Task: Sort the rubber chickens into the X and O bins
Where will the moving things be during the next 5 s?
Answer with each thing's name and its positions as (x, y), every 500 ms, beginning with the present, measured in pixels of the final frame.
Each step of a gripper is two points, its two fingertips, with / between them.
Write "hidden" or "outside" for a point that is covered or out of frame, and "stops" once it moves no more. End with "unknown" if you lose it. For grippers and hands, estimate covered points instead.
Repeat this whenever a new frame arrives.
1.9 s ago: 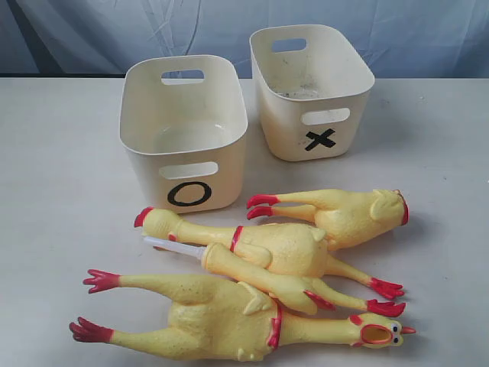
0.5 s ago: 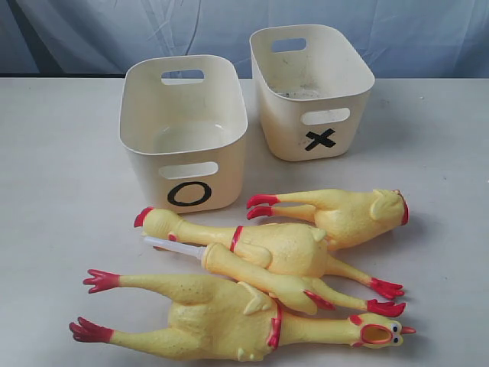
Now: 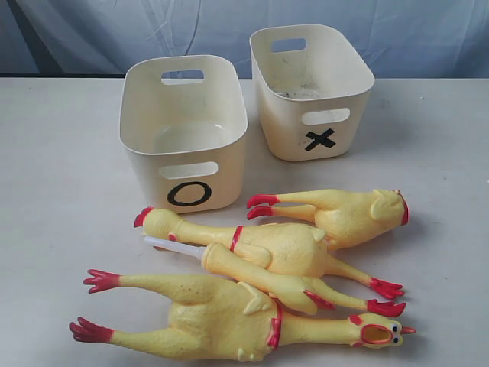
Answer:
whole rubber chicken with bow tie: (231, 321) (231, 321) (231, 321) (231, 321) (231, 321) (231, 321) (231, 321) (231, 321) (231, 321) (225, 331) (219, 138)
whole rubber chicken with red collar: (270, 251) (270, 251) (270, 251) (270, 251) (270, 251) (270, 251) (270, 251) (270, 251) (270, 251) (270, 261) (269, 264)
rubber chicken head with white tube: (254, 275) (254, 275) (254, 275) (254, 275) (254, 275) (254, 275) (254, 275) (254, 275) (254, 275) (252, 297) (247, 312)
robot's right gripper: outside outside outside outside (320, 204)/(320, 204) (327, 335)/(327, 335) (244, 302)/(244, 302) (124, 276)/(149, 231) (135, 296)/(154, 258) (141, 309)/(147, 292) (43, 208)/(52, 186)

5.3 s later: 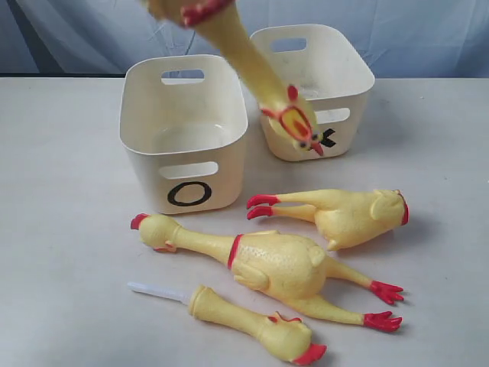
whole rubber chicken with bow tie: (215, 21) (147, 28) (177, 37) (177, 55) (214, 55) stops
cream bin marked O: (184, 133) (184, 133) (184, 133) (189, 128) stops

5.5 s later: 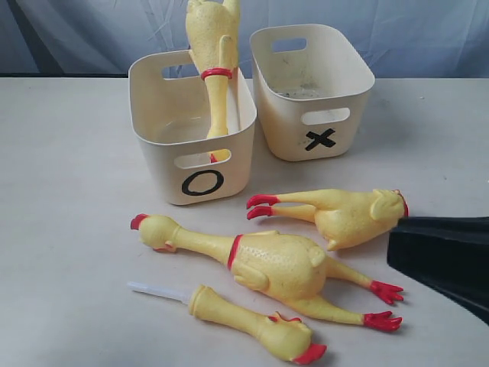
robot's right gripper: (392, 243)/(399, 234) (381, 278)/(382, 277) (393, 256)/(401, 235) (439, 280)/(449, 266) (452, 289)/(455, 262) outside (354, 249)/(362, 231) (337, 234)/(345, 218) (382, 241)/(381, 223) (252, 312)/(257, 291) (296, 222)/(331, 200)

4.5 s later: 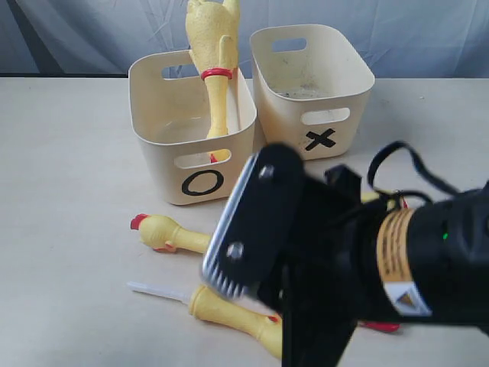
whole rubber chicken with red collar: (269, 266) (269, 266) (267, 267) (264, 267) (264, 273) (260, 278) (242, 169) (250, 79) (244, 8) (205, 39) (195, 86)
rubber chicken head with white tube: (244, 321) (244, 321) (244, 321) (244, 321) (242, 324) (233, 337) stops
robot's right gripper: (252, 312)/(257, 291) (296, 222)/(331, 200) (301, 264)/(328, 233) (288, 286)/(312, 254) (289, 285)/(309, 259) (288, 294)/(307, 261) (250, 106)/(278, 79) outside outside (210, 11)/(229, 11) (184, 49)/(213, 47)

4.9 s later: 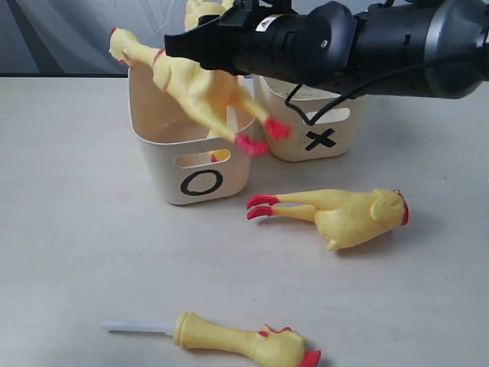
rubber chicken head with white tube: (233, 340) (233, 340) (233, 340) (233, 340) (233, 340) (232, 340) (230, 338) (228, 336) (228, 336) (230, 336) (241, 314)
robot's right gripper: (190, 44)/(219, 42) outside (262, 245)/(275, 211) (252, 316)/(262, 279) outside/(235, 331) outside/(217, 334) outside/(214, 333) (191, 346)/(203, 307) (195, 350)/(206, 313) (199, 345)/(206, 325) (249, 154)/(255, 132)

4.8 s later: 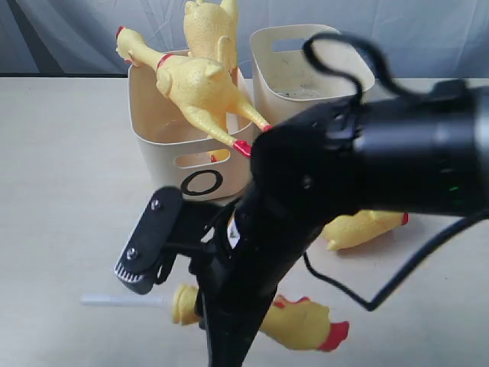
rubber chicken head with white tube: (241, 314) hidden (368, 5) (316, 38) (299, 52) (299, 60) (280, 72) (283, 84) (303, 90) stops
cream bin marked X: (309, 93) (309, 93) (309, 93) (309, 93) (309, 96) (309, 99) stops
robot's right gripper: (204, 335)/(209, 313) outside outside (310, 9)/(321, 10) (288, 32)/(298, 33) (286, 42)/(295, 42) (283, 24)/(294, 25) (275, 21)/(297, 24) outside (322, 63)/(335, 54) outside

